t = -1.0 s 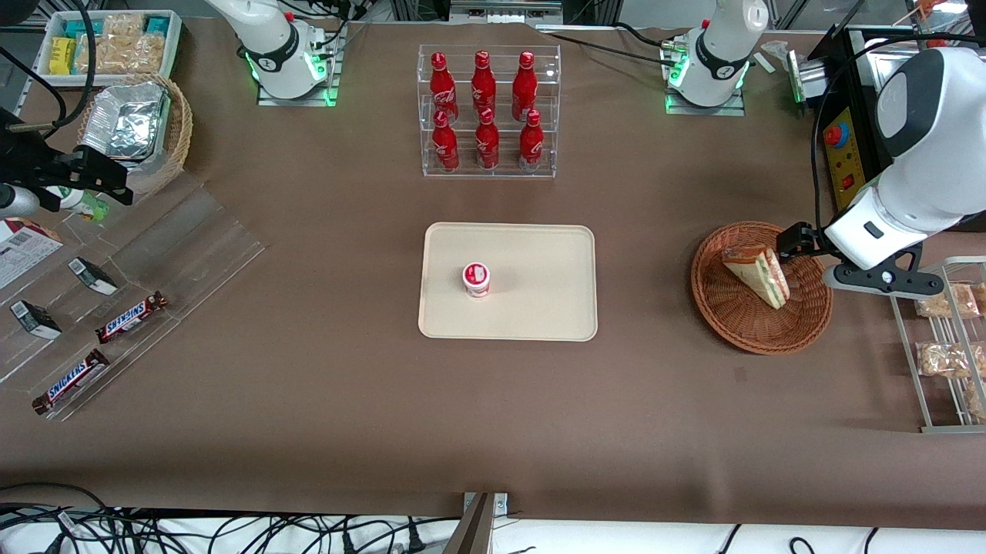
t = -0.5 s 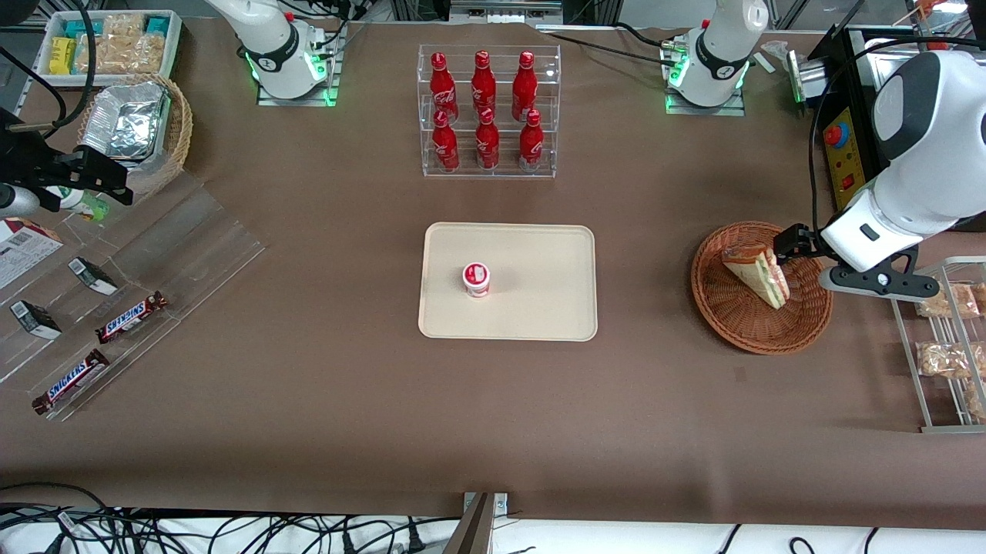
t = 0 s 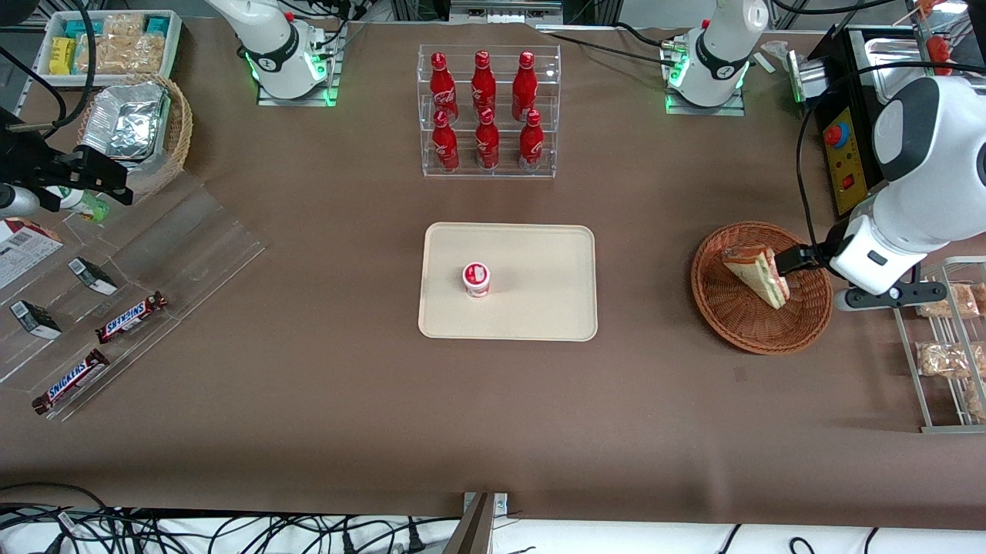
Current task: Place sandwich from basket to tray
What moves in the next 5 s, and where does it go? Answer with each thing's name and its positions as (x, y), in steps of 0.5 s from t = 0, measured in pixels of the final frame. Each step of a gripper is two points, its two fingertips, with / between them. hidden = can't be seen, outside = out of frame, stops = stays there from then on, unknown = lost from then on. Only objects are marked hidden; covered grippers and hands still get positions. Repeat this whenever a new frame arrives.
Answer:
triangular sandwich: (760, 275) (760, 275) (760, 275) (760, 275) (760, 275) (760, 276) (761, 279) (762, 281) (737, 280) (647, 270) (572, 266)
gripper: (781, 271)/(835, 265) (769, 285)/(813, 261) (762, 283)/(803, 259) (749, 280)/(783, 253) (749, 276)/(781, 250) (748, 274)/(776, 250) (754, 270)/(768, 257) (760, 272)/(772, 262) (741, 266)/(758, 259) (641, 243)/(659, 241) (561, 244)/(577, 243)

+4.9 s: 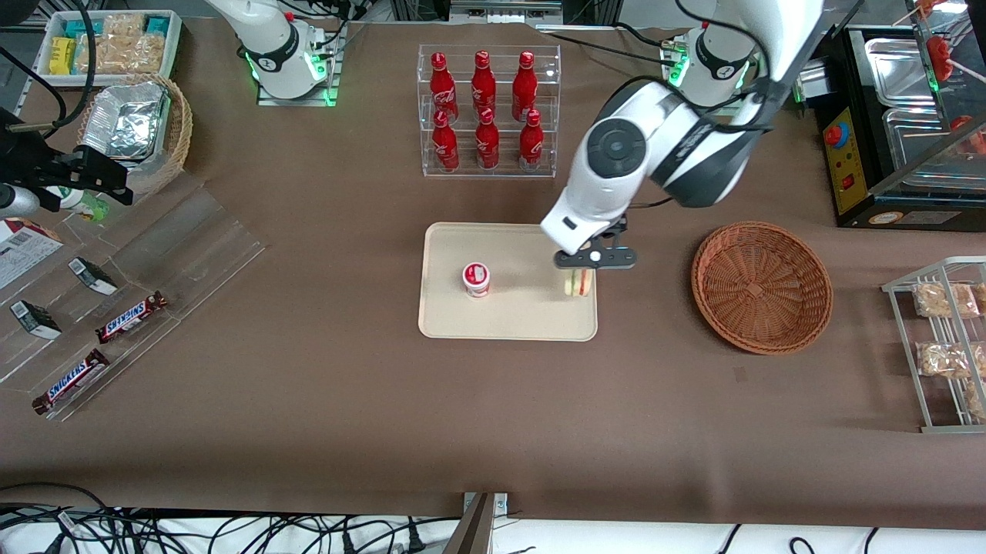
triangular sandwich: (578, 263) (553, 274) (554, 278) stops
gripper: (571, 240)/(588, 239) (545, 256)/(561, 255) (545, 264)/(560, 263) (547, 268)/(563, 267) (541, 268)/(568, 266) (528, 277)/(571, 273) (561, 289)/(609, 275) (603, 312)/(650, 292) (637, 322)/(686, 304) (746, 308)/(803, 300) (787, 307)/(843, 308)

